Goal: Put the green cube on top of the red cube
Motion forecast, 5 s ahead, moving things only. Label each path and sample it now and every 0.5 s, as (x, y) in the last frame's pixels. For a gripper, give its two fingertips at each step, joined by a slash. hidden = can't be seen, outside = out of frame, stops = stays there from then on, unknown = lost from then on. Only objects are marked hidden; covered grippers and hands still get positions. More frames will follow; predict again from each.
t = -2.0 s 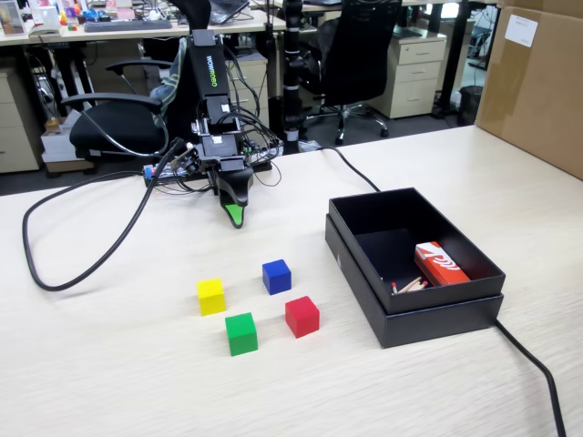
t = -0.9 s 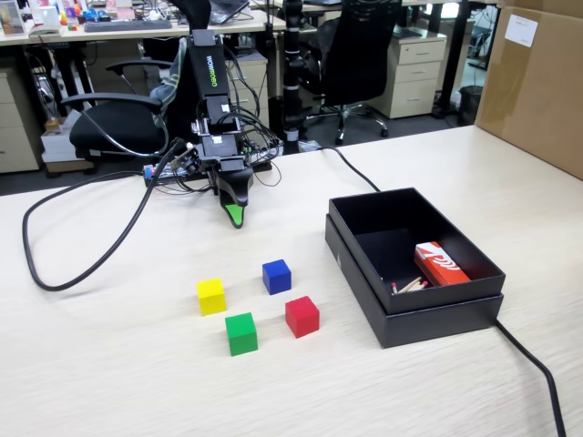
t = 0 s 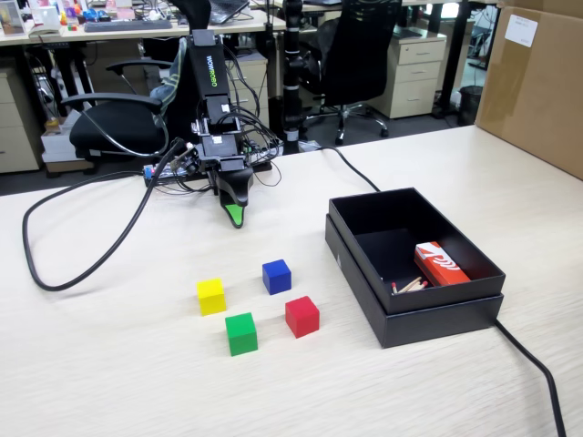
black robot gripper: (243, 205)/(238, 227) (243, 205)/(238, 227) (243, 205)/(238, 227) (243, 209)/(239, 227) (236, 228)/(236, 241) (227, 252)/(233, 258) (224, 278)/(233, 279) (240, 317)/(243, 311) (247, 336)/(247, 326) (248, 343)/(247, 328) (249, 346)/(246, 329)

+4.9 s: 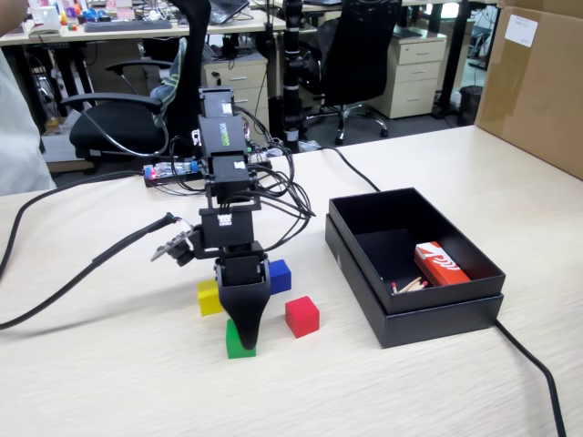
green cube: (240, 338) (240, 330) (262, 307) (284, 284) (300, 291) stops
black robot gripper: (249, 348)/(246, 330) (249, 339)/(246, 324) (270, 315)/(266, 302) (292, 291)/(285, 281) (308, 298)/(301, 287) (312, 299)/(304, 288) (312, 300)/(303, 290) (311, 289)/(303, 280) (310, 278)/(302, 271) (304, 259)/(297, 254) (271, 215)/(267, 214)

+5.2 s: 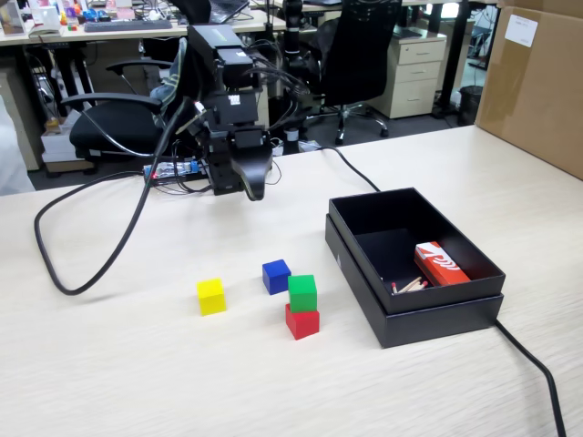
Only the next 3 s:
black robot gripper: (257, 198)/(253, 199) (252, 208)/(241, 212) (253, 206)/(243, 217) (254, 205)/(245, 222) stops

